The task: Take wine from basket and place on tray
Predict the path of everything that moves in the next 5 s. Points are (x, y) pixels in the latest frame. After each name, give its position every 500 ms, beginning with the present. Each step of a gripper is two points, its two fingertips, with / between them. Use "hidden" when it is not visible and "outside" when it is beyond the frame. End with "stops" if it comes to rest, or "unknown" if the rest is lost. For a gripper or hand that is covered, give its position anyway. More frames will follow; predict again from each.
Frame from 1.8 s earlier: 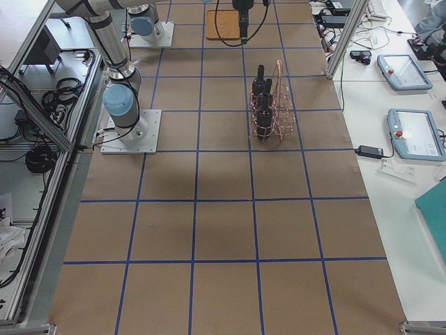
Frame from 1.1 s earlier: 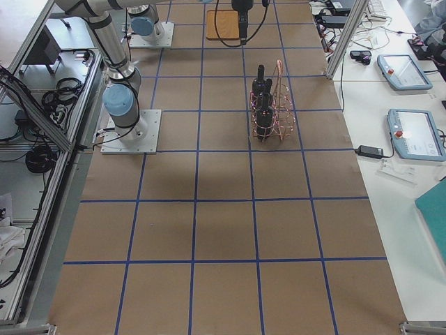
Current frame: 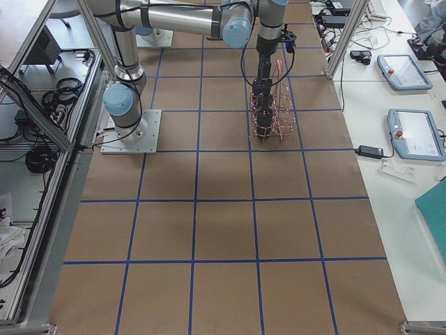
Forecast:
dark wine bottle: (265, 106) (265, 106) (265, 106) (258, 97) (249, 84) (240, 71) (234, 63) (228, 55) (226, 48) (229, 43) (233, 38)
robot's right gripper: (261, 68)/(263, 82) (267, 78)/(268, 91) (268, 83)/(269, 93) (269, 85)/(269, 90) (271, 70)/(272, 75) (249, 45)/(249, 50) (228, 43)/(227, 48) (225, 33)/(223, 37) (233, 23)/(230, 27) (238, 18)/(235, 21) (238, 17)/(235, 20)

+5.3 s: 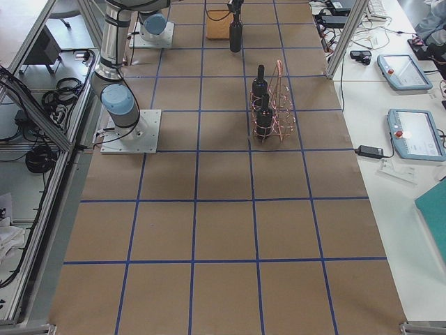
robot's left gripper: outside outside outside outside outside outside/(232, 2) (235, 8)/(233, 16) (233, 17)/(232, 24) (233, 20)/(232, 25) stops
robot's right gripper: (238, 17)/(235, 20) (238, 18)/(235, 22) (240, 15)/(233, 22) (245, 10)/(238, 21) (240, 19)/(237, 31) (240, 31)/(240, 44) (238, 29)/(239, 43) stops

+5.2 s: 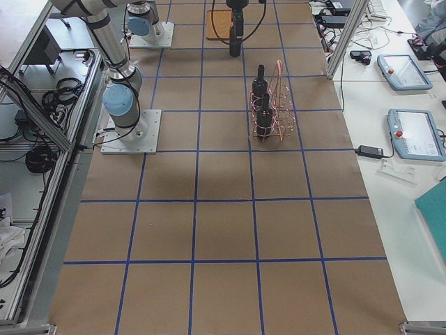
dark wine bottle: (236, 39) (236, 39) (236, 39) (236, 39) (238, 32) (238, 23) (232, 13) (229, 12) (226, 11) stops
robot's left gripper: (233, 19)/(233, 24) (236, 15)/(235, 23) (235, 20)/(234, 24) (234, 21)/(234, 24) (237, 16)/(237, 18) (238, 2)/(238, 4) outside outside stops

